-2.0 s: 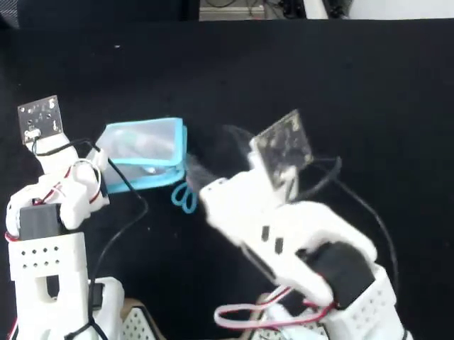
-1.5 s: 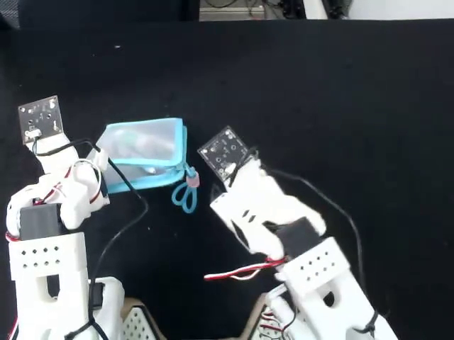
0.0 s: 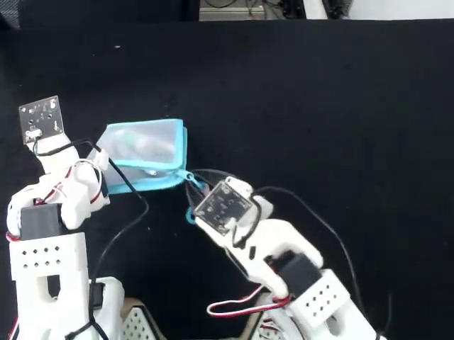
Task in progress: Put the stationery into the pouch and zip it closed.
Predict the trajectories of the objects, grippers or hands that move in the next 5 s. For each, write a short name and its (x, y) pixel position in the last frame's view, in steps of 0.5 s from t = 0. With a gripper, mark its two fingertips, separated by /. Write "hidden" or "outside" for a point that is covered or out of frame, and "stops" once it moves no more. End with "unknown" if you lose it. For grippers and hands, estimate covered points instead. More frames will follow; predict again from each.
right gripper: (186, 178)/(191, 171) (187, 179)/(198, 163) (188, 180)/(206, 156) (188, 181)/(206, 156) (186, 181)/(200, 162) (184, 181)/(195, 168) (184, 179)/(194, 168) (185, 177)/(194, 167) (186, 174)/(193, 165) (188, 173)/(195, 166) (193, 168)/(201, 157)

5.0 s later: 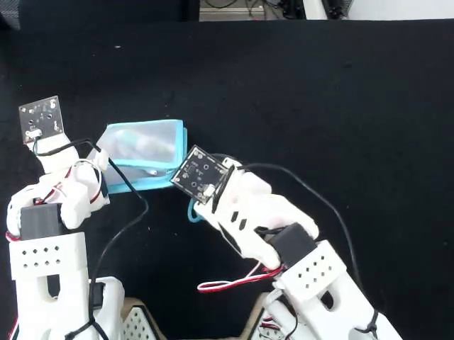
translucent blue-trimmed zipper pouch: (140, 157) (140, 157) (140, 157) (140, 157) (140, 157) (136, 154) (137, 148) (144, 149) (157, 174) (163, 182) (155, 216)
left gripper: (89, 164)/(94, 163) (89, 164)/(94, 163) (89, 164)/(94, 163) (89, 164)/(94, 163) (89, 164)/(94, 163) (85, 158)/(91, 156) (78, 145)/(87, 141) (59, 111)/(101, 104) (62, 137)/(106, 132) (68, 133)/(109, 130) (83, 141)/(122, 140)
right gripper: (193, 168)/(201, 157) (184, 173)/(194, 160) (191, 170)/(201, 158) (184, 174)/(193, 164) (189, 167)/(196, 160) (191, 157)/(196, 152) (193, 156)/(199, 150) (199, 157)/(204, 152) (203, 140)/(210, 133) (192, 120)/(220, 97) (218, 165)/(232, 152)

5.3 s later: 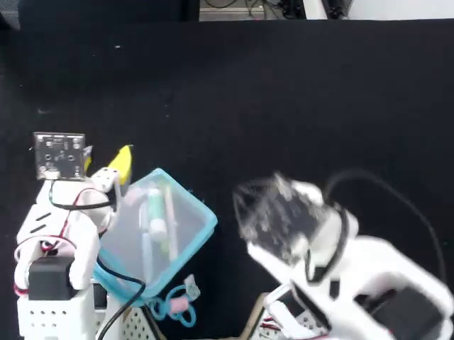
translucent blue-trimmed zipper pouch: (150, 236) (150, 236) (150, 235) (151, 235) (151, 231) (161, 196) (171, 154) (163, 161) (192, 170) (221, 179) (245, 187)
left gripper: (92, 146)/(129, 145) (97, 142)/(134, 142) (97, 142)/(134, 142) (97, 142)/(134, 143) (99, 144)/(136, 145) (90, 137)/(130, 138) (85, 132)/(126, 133) (108, 150)/(141, 152) (126, 155)/(159, 159) (145, 159)/(177, 165) (156, 163)/(187, 171)
right gripper: (234, 193)/(239, 186) (186, 244)/(201, 211) (184, 257)/(197, 218) (182, 264)/(192, 222) (177, 243)/(183, 217) (187, 213)/(190, 206) (196, 191)/(202, 184) (186, 189)/(194, 180) (198, 197)/(210, 183) (210, 205)/(226, 186) (225, 201)/(246, 180)

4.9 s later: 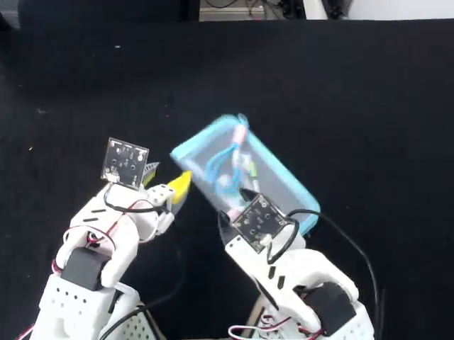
translucent blue-trimmed zipper pouch: (245, 186) (245, 188) (245, 189) (245, 189) (248, 190) (260, 194) (245, 210) (249, 205) (247, 205) (240, 201) (238, 198)
left gripper: (160, 162)/(191, 171) (142, 167)/(173, 171) (132, 169)/(162, 171) (132, 169)/(162, 171) (132, 169)/(162, 171) (132, 169)/(162, 171) (123, 145)/(157, 147) (123, 142)/(175, 154) (194, 170)/(237, 202) (226, 164)/(264, 194) (213, 152)/(252, 177)
right gripper: (219, 211)/(239, 188) (248, 162)/(272, 149) (260, 134)/(283, 127) (246, 137)/(259, 132) (267, 130)/(274, 127) (264, 107)/(271, 103) (269, 96)/(278, 89) (278, 85)/(291, 73) (269, 89)/(282, 76) (260, 96)/(272, 82) (262, 103)/(273, 85)

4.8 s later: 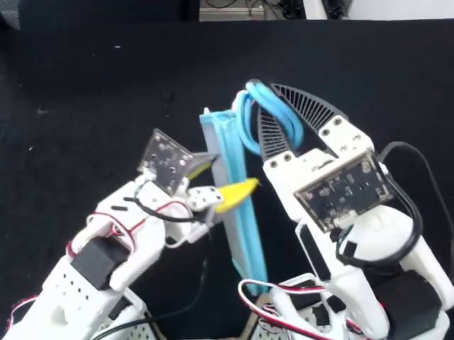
translucent blue-trimmed zipper pouch: (236, 198) (241, 197) (238, 197) (232, 197) (233, 199) (234, 198) (237, 198) (238, 198) (237, 199) (233, 201) (216, 203)
left gripper: (220, 154)/(258, 180) (202, 149)/(243, 173) (233, 143)/(271, 172) (222, 121)/(260, 146) (207, 118)/(247, 141) (202, 118)/(243, 137) (206, 122)/(246, 134) (206, 124)/(246, 133) (207, 126)/(246, 135) (210, 128)/(246, 138) (214, 131)/(235, 139)
right gripper: (259, 101)/(270, 84) (266, 107)/(277, 86) (266, 107)/(277, 86) (265, 107)/(276, 87) (265, 107)/(276, 87) (265, 107)/(276, 87) (265, 107)/(276, 86) (265, 107)/(276, 86) (266, 107)/(277, 87) (267, 108)/(278, 87) (270, 117)/(282, 95)

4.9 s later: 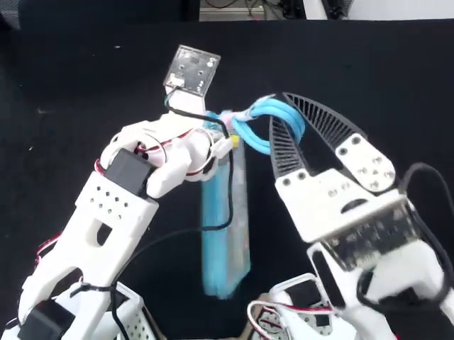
translucent blue-trimmed zipper pouch: (224, 204) (184, 198) (151, 199) (141, 203) (148, 197) (149, 197) (149, 201) (132, 206) (140, 214) (145, 216) (146, 217)
left gripper: (216, 130)/(240, 139) (205, 136)/(218, 141) (190, 150)/(196, 154) (180, 165)/(186, 169) (189, 159)/(194, 163) (193, 161)/(199, 165) (194, 166)/(200, 170) (174, 167)/(180, 172) (183, 178)/(191, 186) (189, 183)/(196, 192) (190, 184)/(198, 194)
right gripper: (271, 114)/(282, 92) (268, 130)/(281, 107) (266, 143)/(278, 128) (256, 162)/(275, 152) (240, 178)/(279, 160) (242, 183)/(288, 162) (242, 179)/(286, 153) (229, 181)/(275, 155) (216, 197)/(258, 164) (208, 202)/(247, 164) (201, 207)/(238, 166)

